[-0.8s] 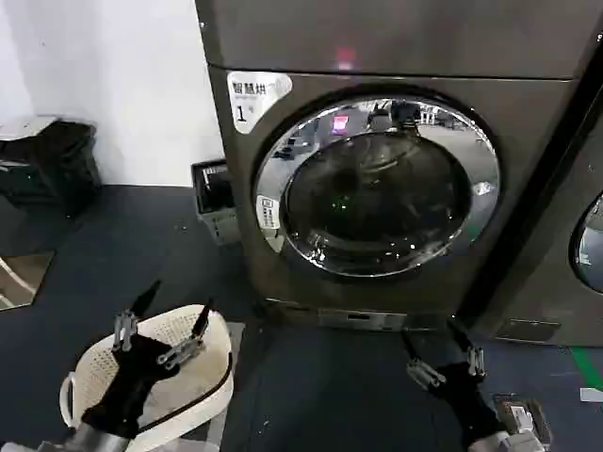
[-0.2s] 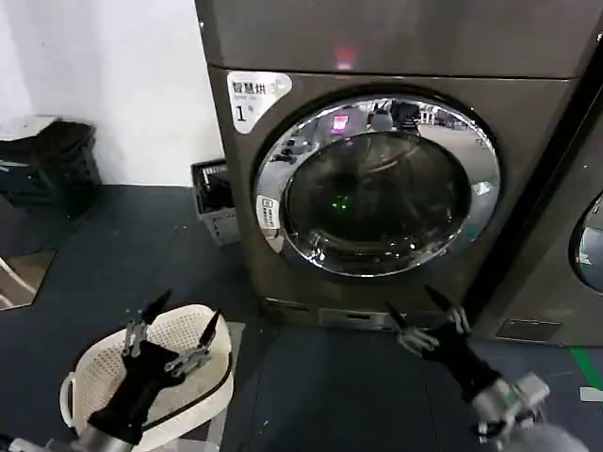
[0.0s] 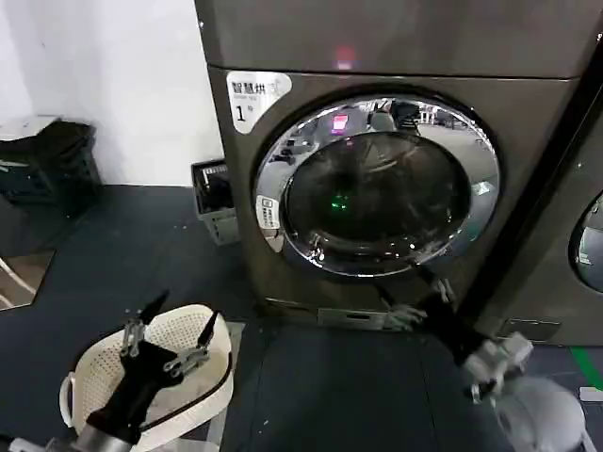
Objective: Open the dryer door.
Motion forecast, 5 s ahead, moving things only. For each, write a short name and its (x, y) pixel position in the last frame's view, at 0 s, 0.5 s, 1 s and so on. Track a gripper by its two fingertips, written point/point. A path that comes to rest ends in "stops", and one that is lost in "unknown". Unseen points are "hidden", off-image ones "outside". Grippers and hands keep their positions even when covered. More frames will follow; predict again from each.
round glass dryer door: (377, 186) (377, 186) (377, 187) (376, 188) (376, 193) (379, 211) (393, 236) (417, 261) (439, 273) (461, 286) (495, 297)
robot's left gripper: (168, 300)/(213, 317) (169, 303)/(215, 321) (170, 304)/(217, 321) (169, 304)/(215, 321) (162, 294)/(206, 309) (143, 269)/(183, 283) (147, 242)/(179, 253) (208, 254)/(231, 270) (292, 259)/(311, 283) (361, 281)/(378, 315) (408, 295)/(427, 336)
robot's right gripper: (365, 277)/(393, 256) (301, 252)/(325, 229) (264, 240)/(286, 216) (250, 240)/(271, 216) (253, 268)/(267, 239) (275, 323)/(278, 283) (316, 400)/(306, 345) (365, 436)/(350, 375) (447, 357)/(449, 313) (587, 298)/outside outside

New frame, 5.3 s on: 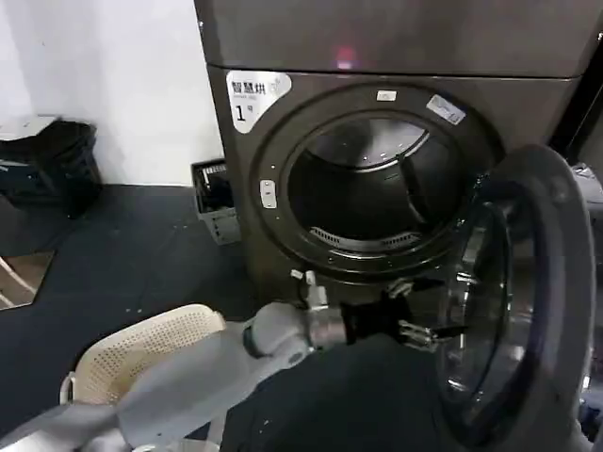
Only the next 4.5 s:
round glass dryer door: (519, 302) (551, 301) (581, 296) (589, 291) stops
robot's left gripper: (436, 293)/(458, 336) (484, 298)/(508, 345) (534, 293)/(564, 340) (541, 275)/(576, 318) (502, 258)/(535, 300) (411, 259)/(436, 299) (310, 276)/(328, 315) (222, 316)/(232, 355) (149, 338)/(149, 378) (117, 347)/(113, 387)

